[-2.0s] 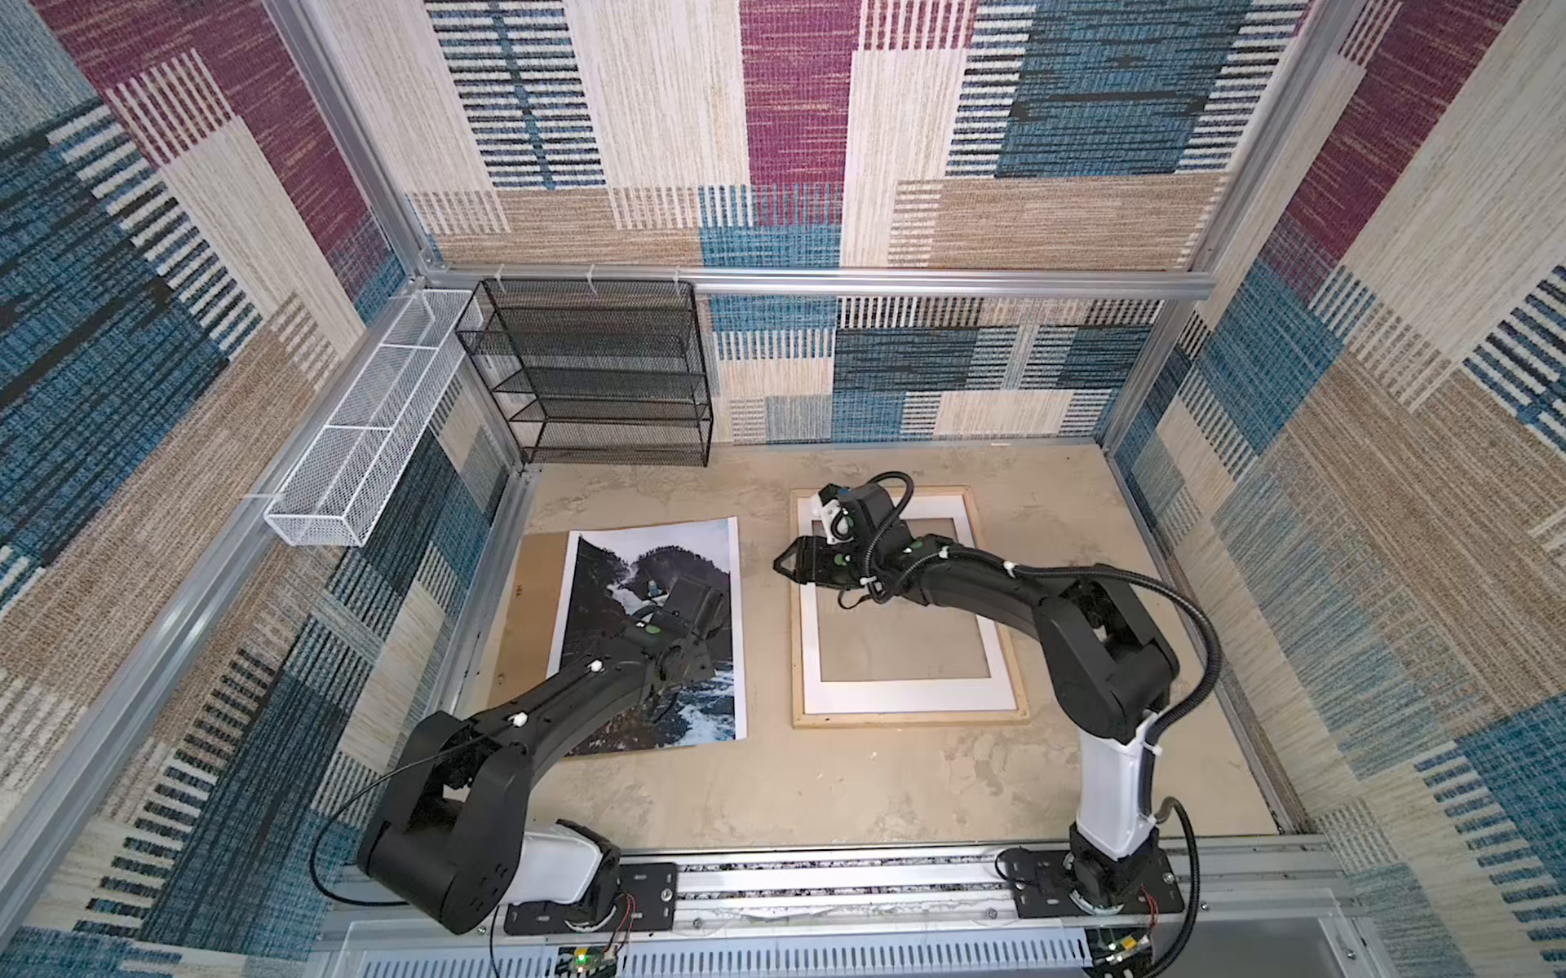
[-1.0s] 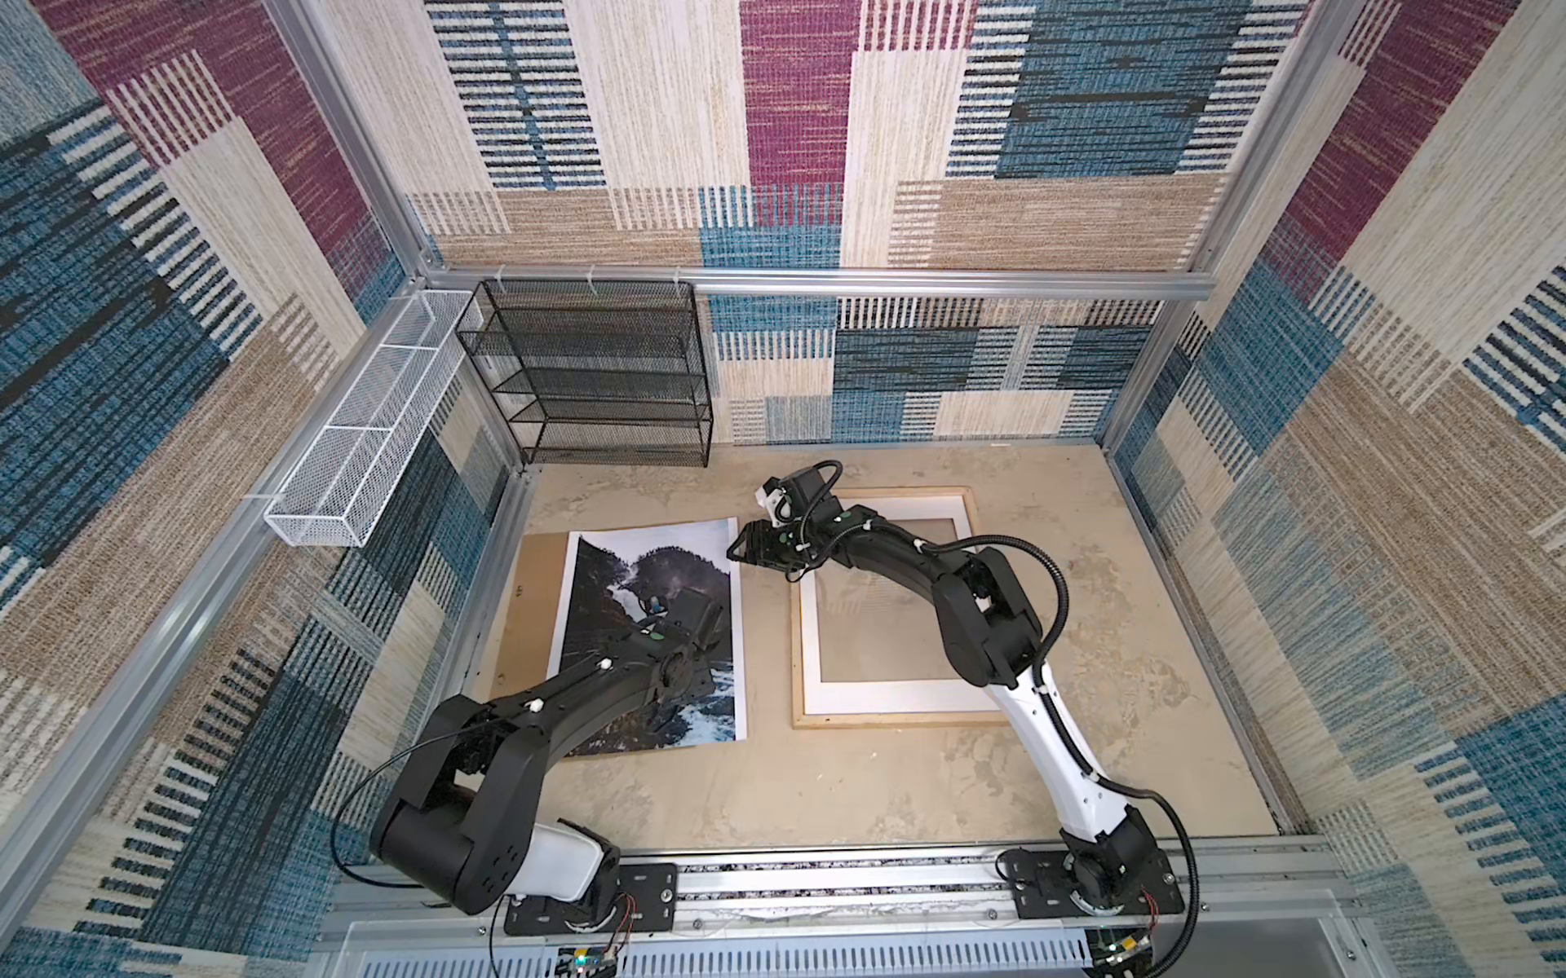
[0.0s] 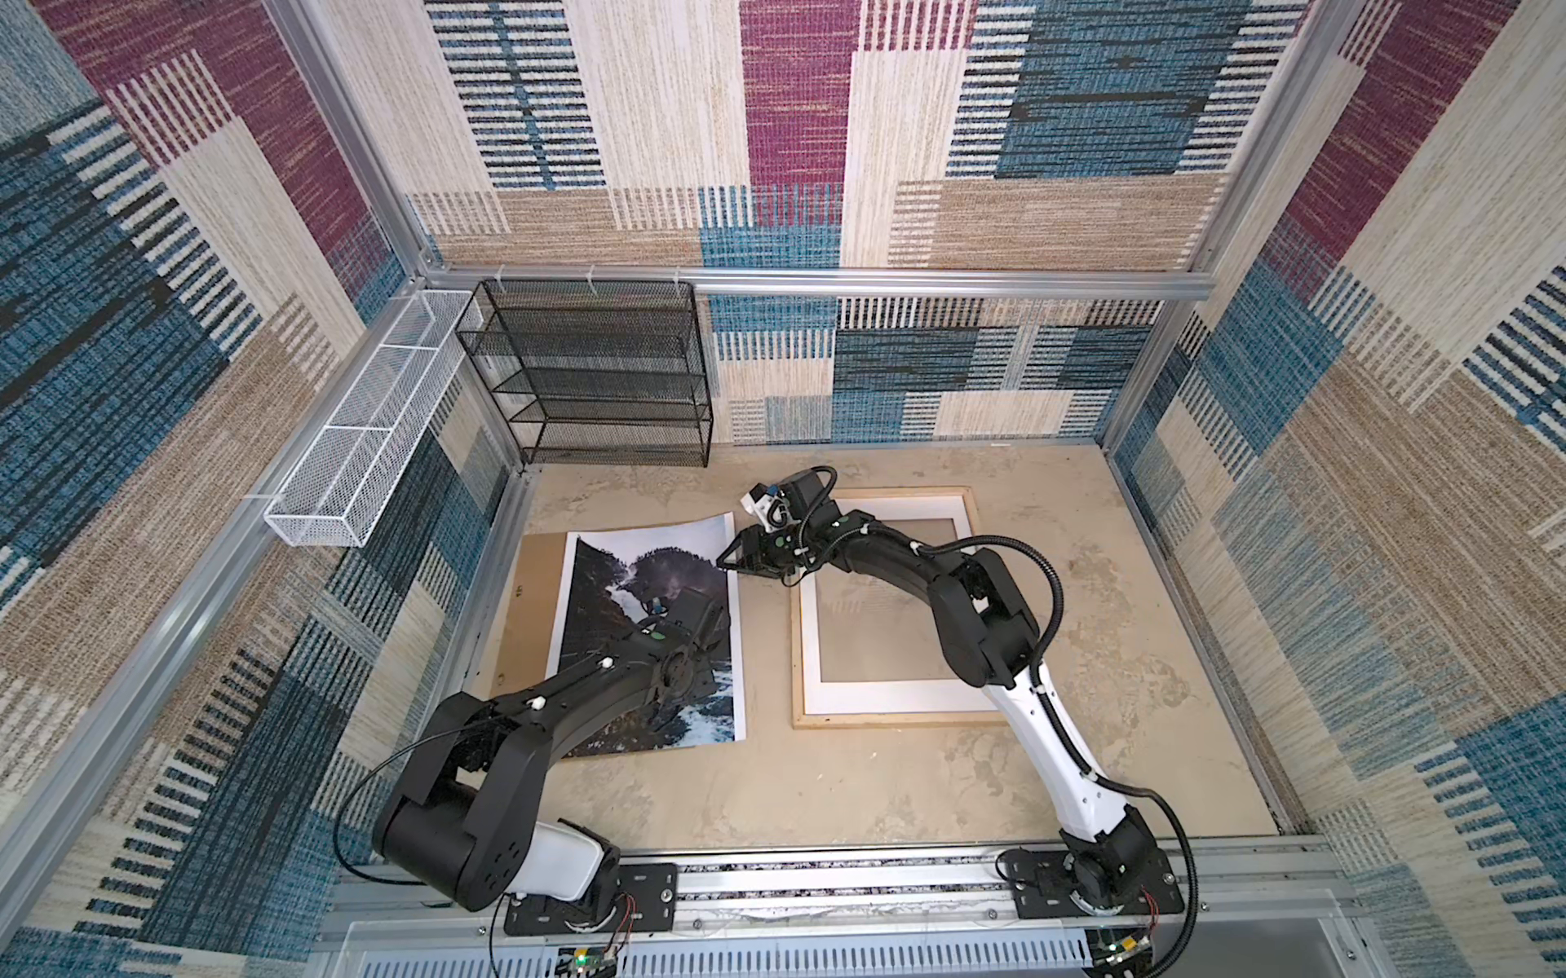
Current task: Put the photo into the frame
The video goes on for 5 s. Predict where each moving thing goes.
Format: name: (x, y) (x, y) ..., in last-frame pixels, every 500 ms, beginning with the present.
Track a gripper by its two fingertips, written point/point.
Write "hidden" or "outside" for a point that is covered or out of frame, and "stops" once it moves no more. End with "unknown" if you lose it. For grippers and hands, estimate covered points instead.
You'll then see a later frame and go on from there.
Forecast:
landscape photo with white back: (648, 633) (646, 633) (643, 633) (641, 636) (651, 632) (653, 629) (655, 625) (656, 622) (659, 618) (672, 601) (703, 553)
robot's left gripper: (671, 690)/(689, 684) (671, 689)/(689, 684) (672, 687)/(690, 682) (673, 675)/(694, 669) (694, 639)/(722, 632) (724, 626)/(749, 625) (719, 633)/(737, 633) (723, 633)/(732, 633) (725, 627)/(726, 627) (723, 612)/(724, 612) (733, 550)/(734, 550)
robot's right gripper: (717, 563)/(733, 568) (720, 567)/(731, 570) (722, 570)/(728, 572) (726, 573)/(727, 573) (732, 564)/(732, 564) (732, 560)/(733, 560) (734, 559)/(734, 559) (734, 559)/(735, 559) (733, 556)/(734, 557) (762, 533)/(774, 539) (831, 525)/(843, 533)

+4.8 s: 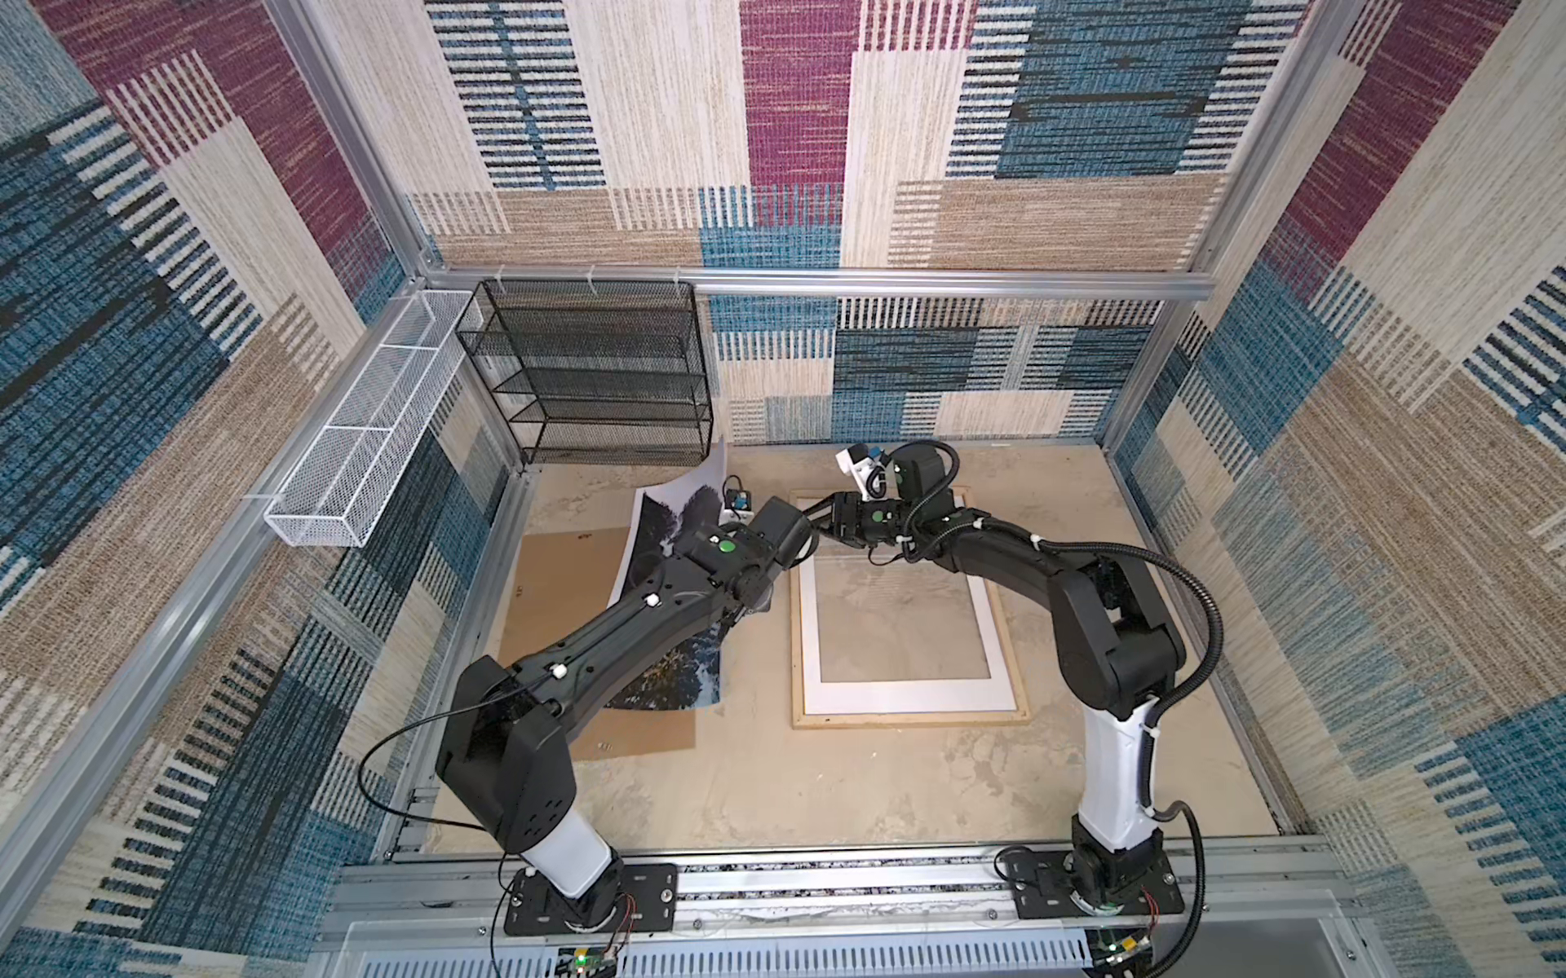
landscape photo with white back: (683, 587) (734, 501) (820, 496) (768, 577) (772, 618) (746, 636) (740, 640) (744, 638) (747, 636) (750, 625) (784, 606)
robot's left gripper: (720, 580)/(721, 580) (767, 494)/(768, 495) (801, 483)/(802, 483) (733, 555)/(734, 555) (701, 616)/(702, 616) (661, 635)/(662, 635) (655, 644)/(656, 644) (662, 641)/(663, 641) (664, 642)/(665, 642) (666, 636)/(667, 636) (696, 622)/(697, 622)
robot's right gripper: (799, 518)/(812, 524) (857, 525)/(866, 533) (885, 521)/(891, 531) (884, 532)/(892, 546) (856, 541)/(873, 551) (833, 577)/(855, 583) (813, 596)/(833, 600) (812, 618)/(824, 620) (807, 614)/(812, 615) (805, 605)/(806, 606) (834, 586)/(835, 586)

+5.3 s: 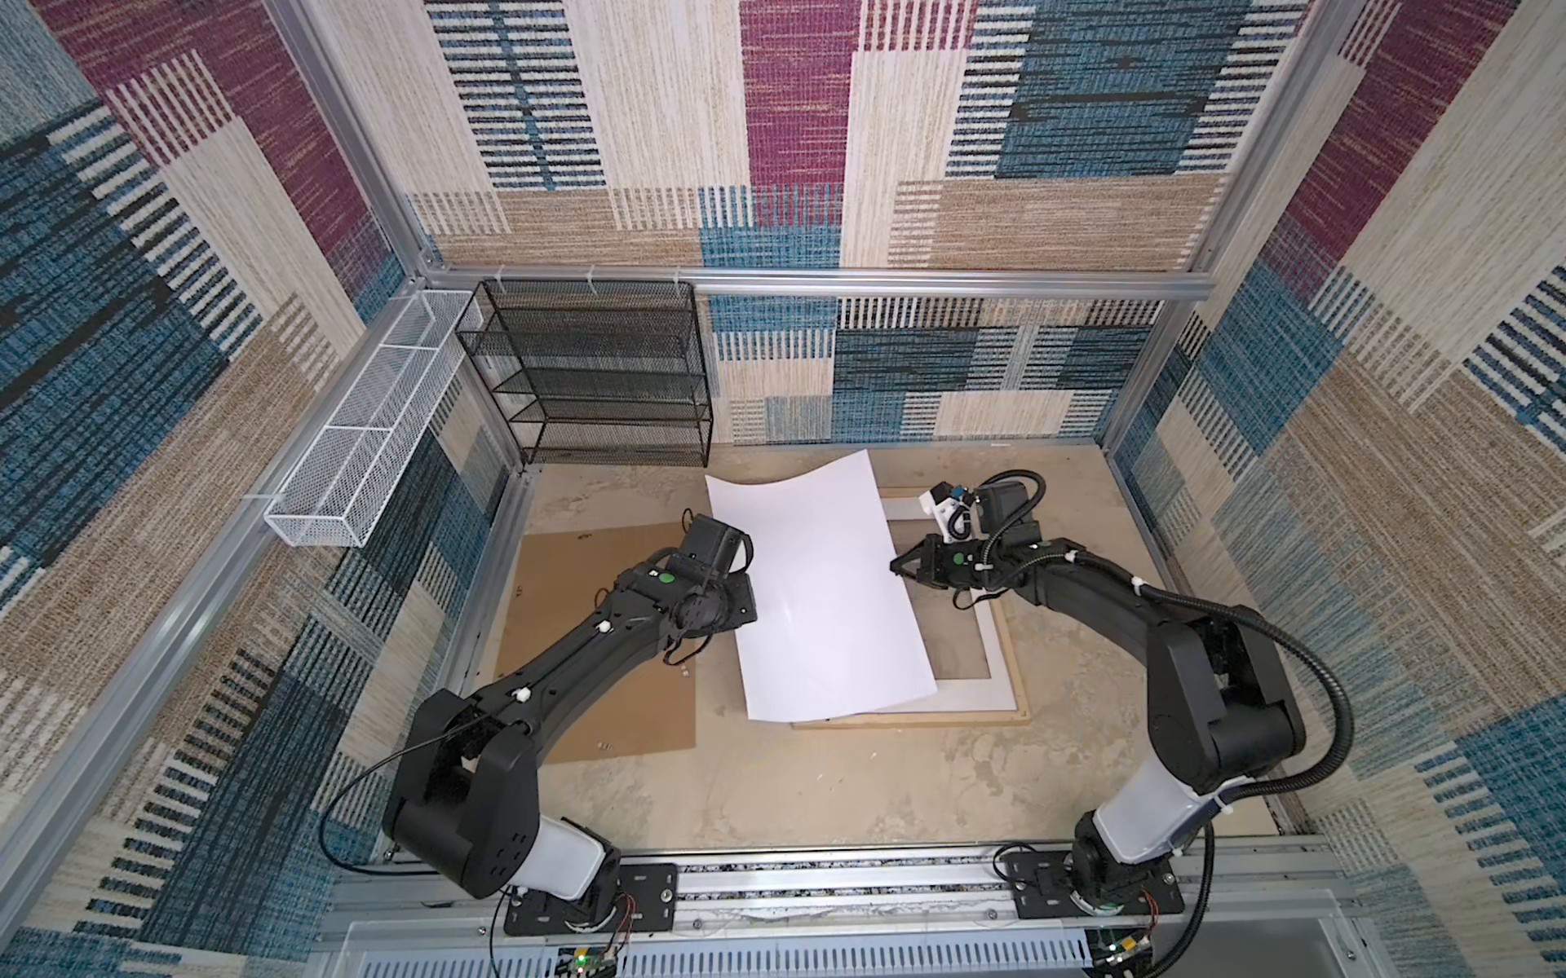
landscape photo with white back: (820, 589) (869, 576) (892, 575) (898, 579) (903, 582) (905, 582) (905, 582) (905, 582) (897, 582) stops
robot's left gripper: (736, 608)/(737, 608) (784, 587)/(784, 587) (808, 588)/(809, 588) (815, 593)/(815, 593) (818, 595)/(819, 595) (812, 597)/(821, 596) (803, 599)/(817, 596) (791, 594)/(805, 591) (792, 601)/(806, 598) (789, 608)/(803, 605) (791, 615)/(805, 612)
robot's right gripper: (890, 566)/(891, 567) (945, 556)/(945, 557) (977, 560)/(978, 561) (985, 570)/(985, 570) (987, 576)/(988, 577) (986, 575)/(987, 575) (986, 575)/(987, 575) (986, 575)/(987, 575) (978, 574)/(979, 574) stops

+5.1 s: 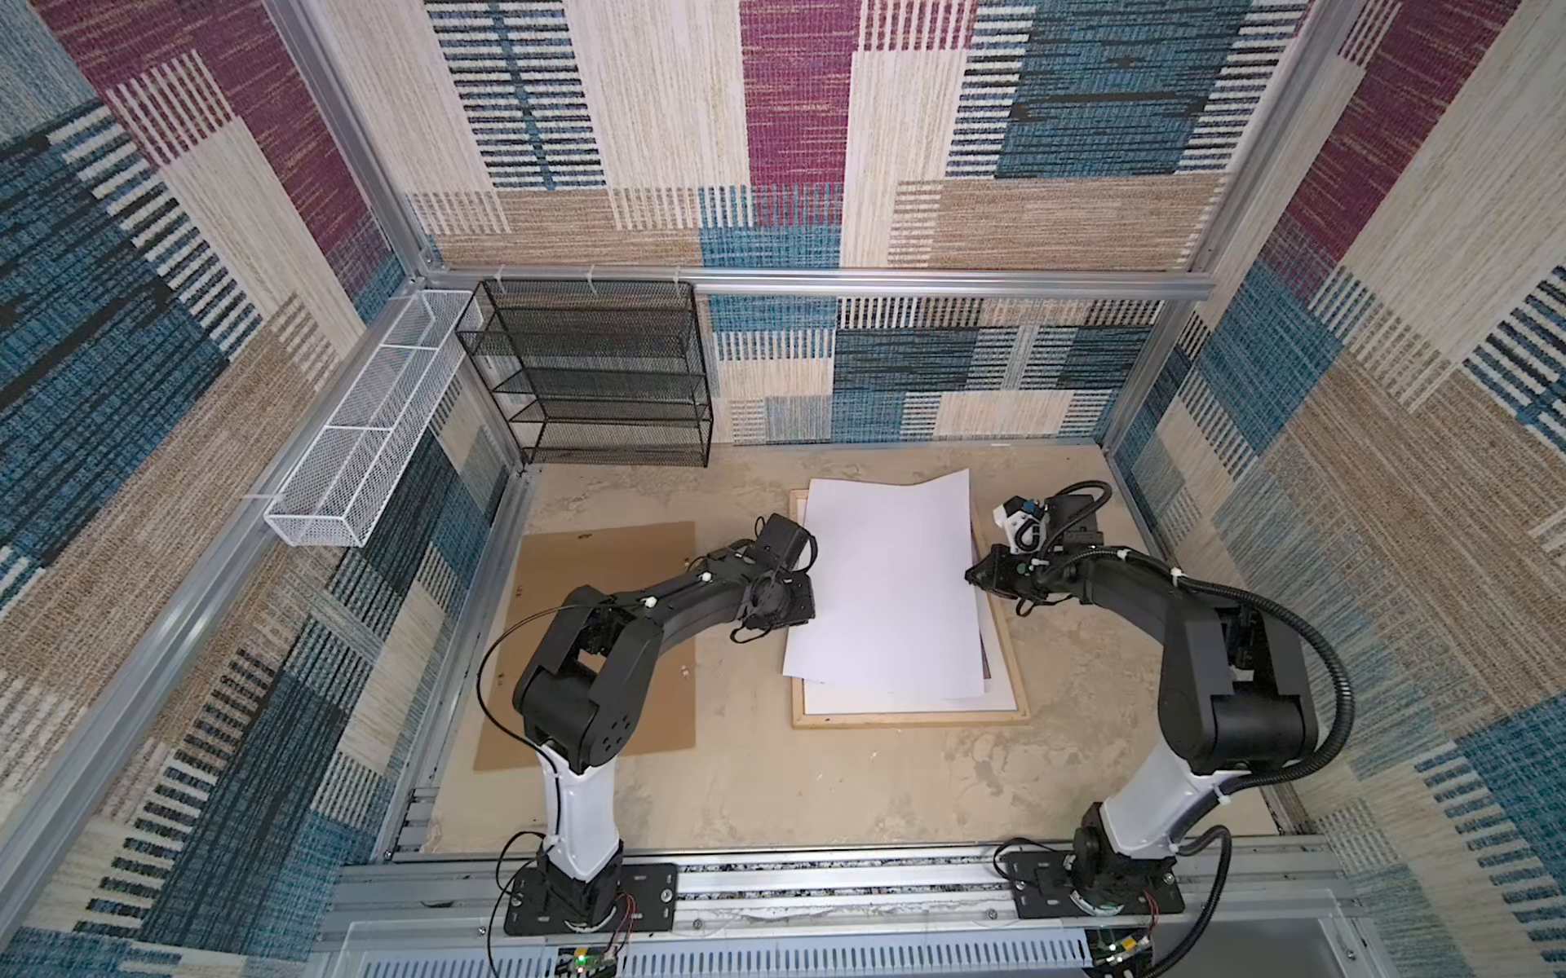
robot's left gripper: (791, 615)/(805, 612) (792, 616)/(804, 613) (791, 618)/(803, 616) (800, 627)/(807, 626) (805, 638)/(812, 637) (796, 634)/(809, 632) (794, 639)/(807, 637) (799, 642)/(812, 640) (803, 644)/(816, 642) (808, 649)/(821, 647) (817, 664)/(828, 663)

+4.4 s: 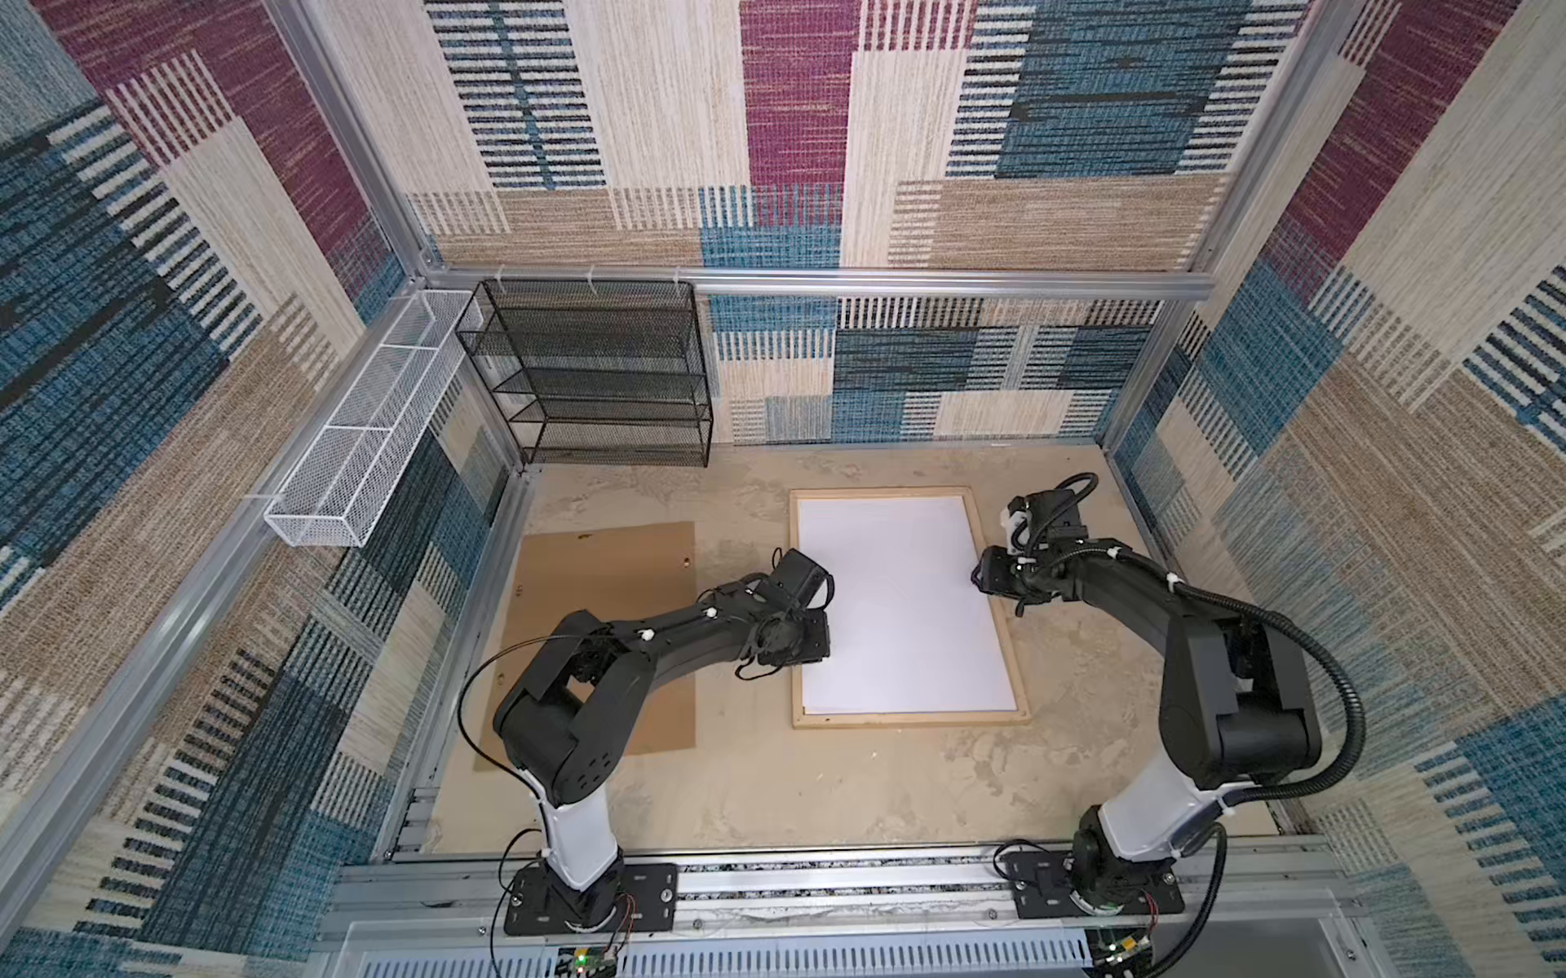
brown backing board: (599, 638) (599, 638) (599, 638) (599, 638) (599, 638) (599, 638) (599, 638) (599, 638) (601, 636) (625, 626) (633, 623)
robot's left gripper: (808, 649)/(821, 648) (814, 660)/(826, 658) (812, 665)/(825, 664) (775, 640)/(790, 637) (741, 640)/(757, 637) (698, 653)/(713, 648) (662, 661)/(679, 655) (643, 682)/(660, 676) (651, 686)/(667, 681) (687, 668)/(701, 664) (698, 651)/(712, 646)
robot's right gripper: (973, 577)/(996, 582) (972, 578)/(996, 583) (972, 580)/(995, 585) (964, 583)/(985, 589) (924, 605)/(938, 607) (928, 602)/(944, 605) (934, 575)/(957, 578) (946, 533)/(974, 538) (912, 540)/(937, 543) (816, 567)/(838, 565) (766, 572)/(785, 568)

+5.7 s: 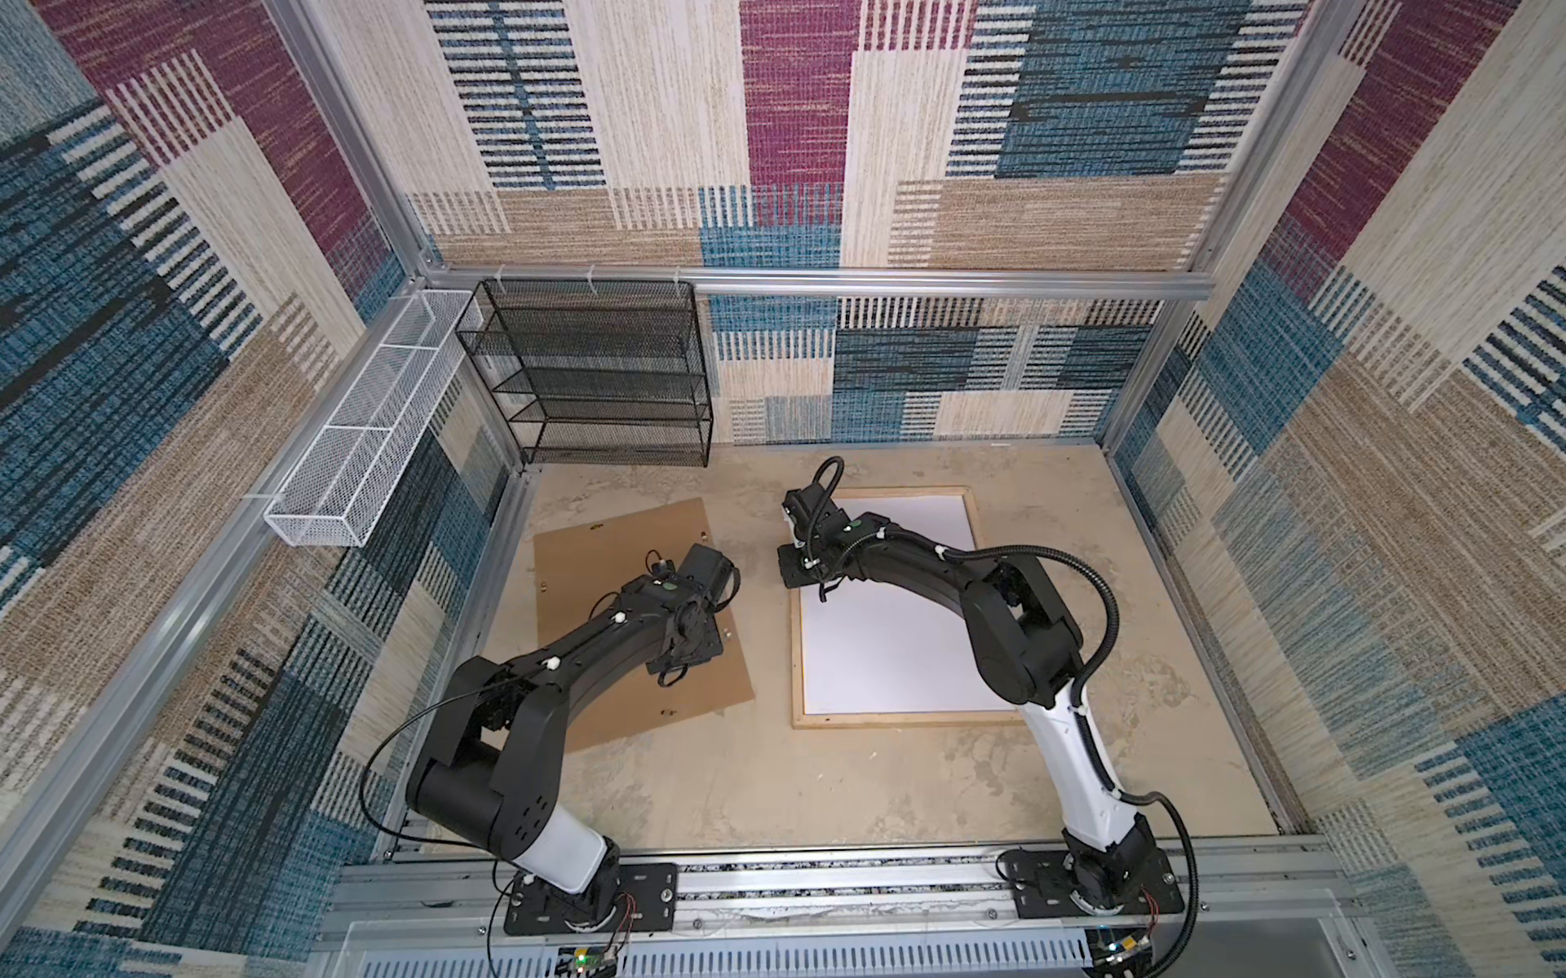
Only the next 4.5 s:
landscape photo with white back: (903, 604) (922, 590) (941, 584) (959, 583) (974, 582) stops
brown backing board: (636, 621) (636, 621) (636, 621) (636, 621) (640, 621) (657, 623) (674, 625) (688, 625) stops
wooden picture frame: (898, 604) (919, 590) (939, 584) (958, 583) (974, 582) stops
robot's left gripper: (674, 655)/(689, 651) (671, 656)/(686, 652) (667, 656)/(682, 652) (664, 668)/(680, 663) (689, 663)/(703, 660) (744, 653)/(757, 652) (670, 697)/(693, 692) (604, 752)/(642, 727) (610, 757)/(643, 730) (627, 740)/(657, 714)
robot's right gripper: (784, 570)/(804, 567) (811, 567)/(822, 564) (870, 569)/(879, 566) (865, 564)/(883, 561) (859, 548)/(879, 544) (840, 553)/(860, 551) (793, 585)/(814, 581) (769, 607)/(790, 601) stops

